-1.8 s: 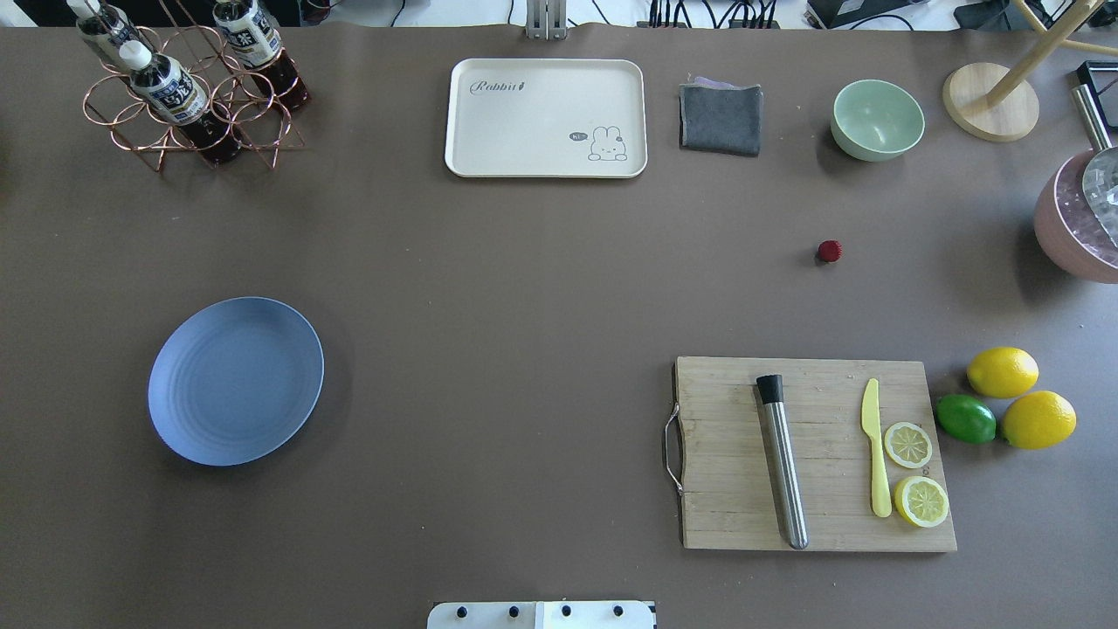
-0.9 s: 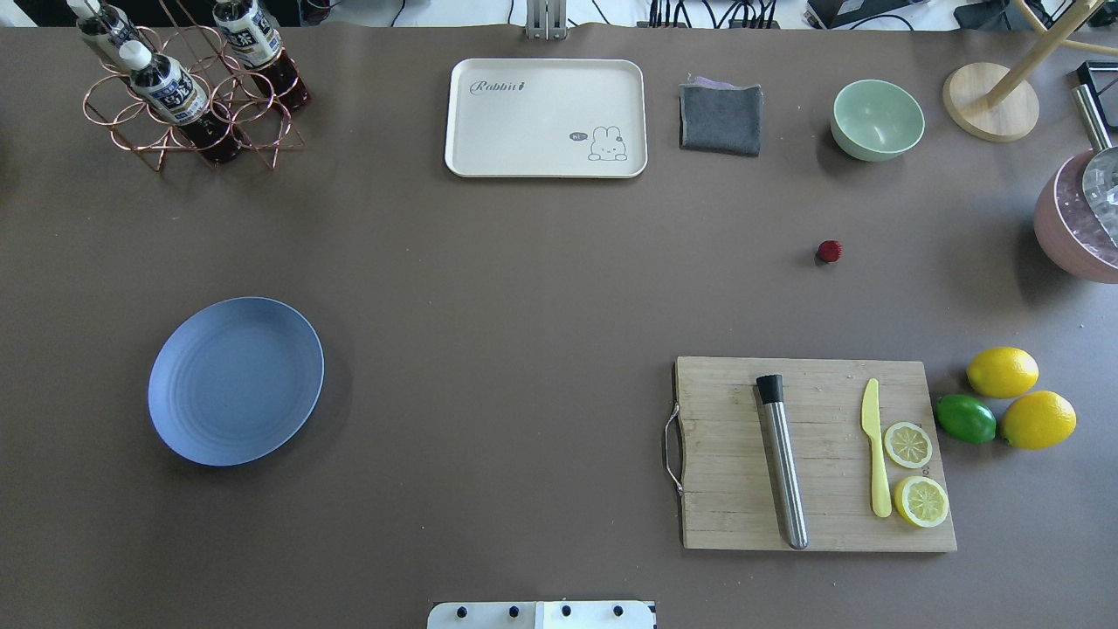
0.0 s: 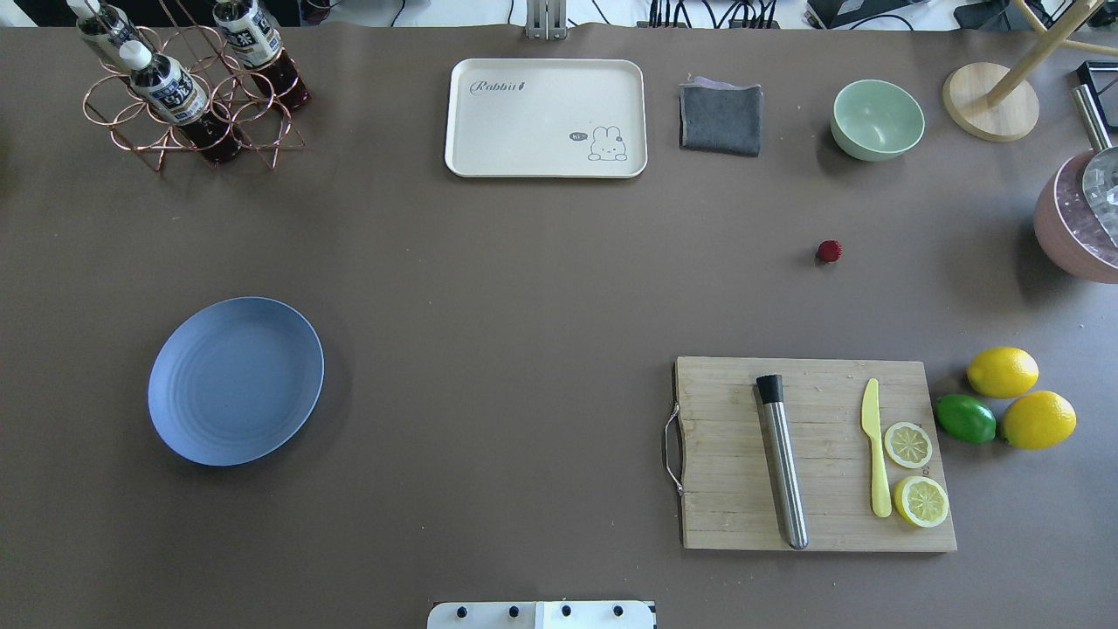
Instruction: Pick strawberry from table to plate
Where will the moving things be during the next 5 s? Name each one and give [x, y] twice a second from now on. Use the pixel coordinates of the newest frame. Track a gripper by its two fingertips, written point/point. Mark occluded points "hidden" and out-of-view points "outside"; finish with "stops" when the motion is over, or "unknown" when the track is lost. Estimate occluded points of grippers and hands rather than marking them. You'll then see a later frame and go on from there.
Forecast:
blue plate: [236, 381] [236, 381] [236, 381] [236, 381] [236, 381] [236, 381] [236, 381] [238, 381] [249, 383] [292, 347] [353, 326]
robot's left gripper: outside outside outside outside [7, 234]/[63, 247] [114, 306]/[166, 315] [135, 335]/[181, 345] [155, 354]/[190, 363] [177, 361]/[181, 362] [200, 341]/[201, 342] [311, 281]/[313, 281]
robot's right gripper: outside outside outside outside [1110, 201]/outside [1083, 205]/outside stops

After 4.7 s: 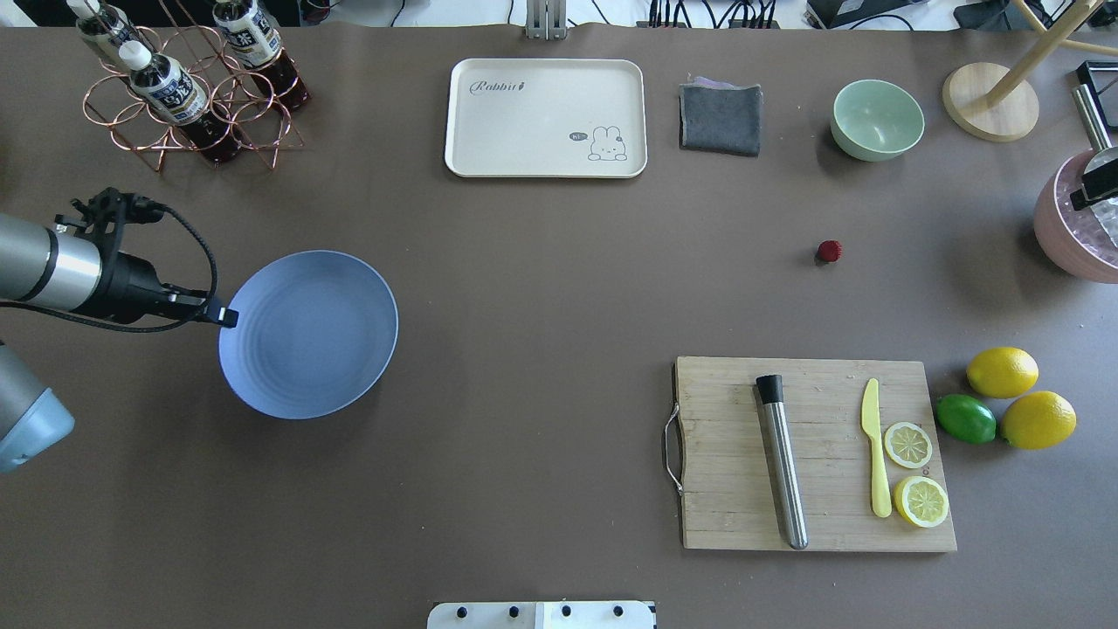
blue plate: [307, 334] [379, 321] [451, 308] [522, 295] [536, 296] stops
robot's left gripper: [236, 318]/[237, 318] [350, 270]/[351, 270] [430, 272]/[432, 272] [450, 280]/[452, 280] [452, 284]/[467, 285] [333, 238]/[386, 241] [145, 189]/[199, 210] outside outside outside outside
robot's right gripper: [1080, 203]/outside [1080, 204]/outside [1079, 205]/outside [1076, 207]/outside [1074, 210]/outside [1064, 211]/outside [1059, 215]/outside [1056, 219]/outside [1038, 223]/[1108, 214] [911, 218]/[974, 216] [815, 213]/[876, 214]

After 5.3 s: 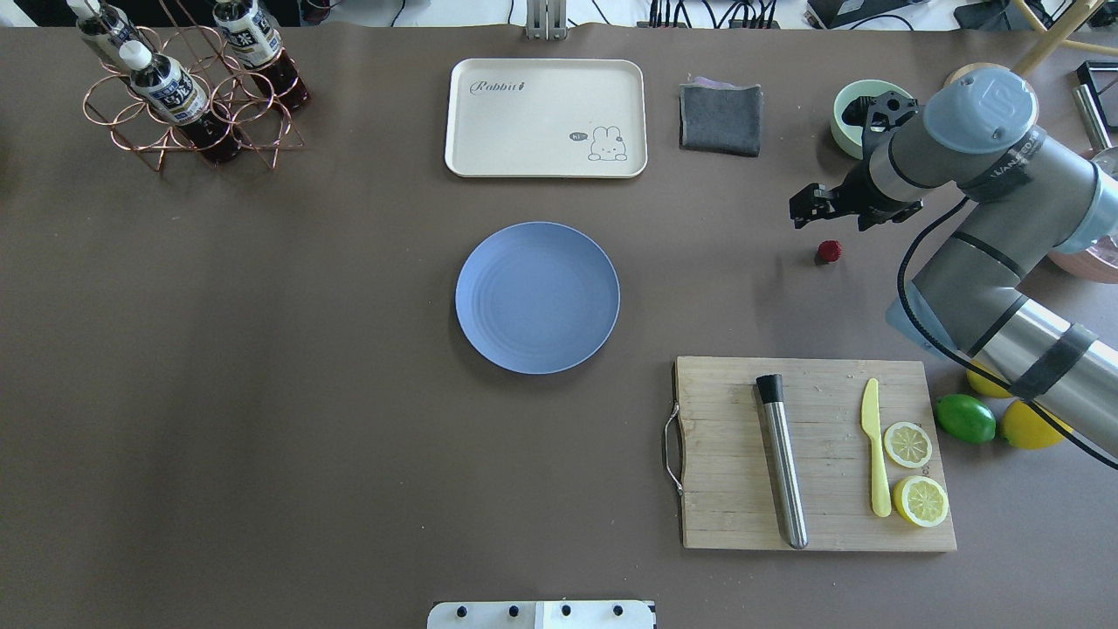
red strawberry: [828, 252] [828, 252] [828, 252] [823, 250] [761, 228] [651, 248] hidden hidden hidden [540, 304] [540, 304]
robot's right gripper: [801, 222]/[859, 224] [800, 235]/[855, 236] [804, 244]/[853, 244] [812, 248]/[843, 248] [767, 225]/[789, 228] [637, 232]/[658, 241] [557, 283]/[577, 293] [539, 297]/[559, 306] [540, 299]/[560, 308] [525, 281]/[577, 301] [569, 213]/[629, 235]

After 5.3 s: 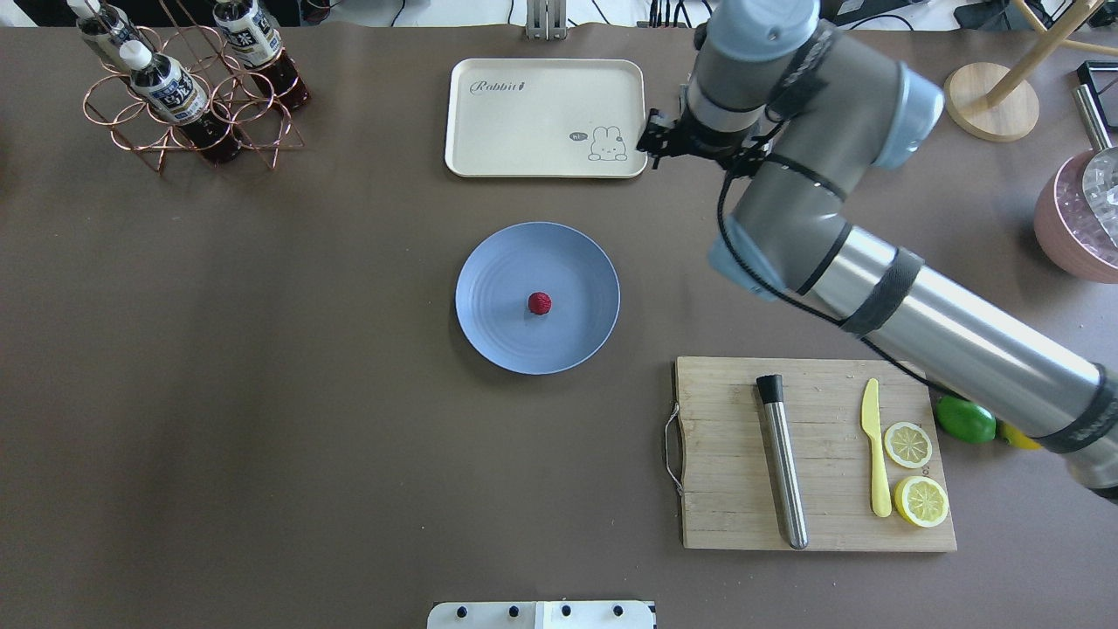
robot's right gripper: [655, 167]/[718, 184] [928, 140]/[1003, 134] outside outside outside stops

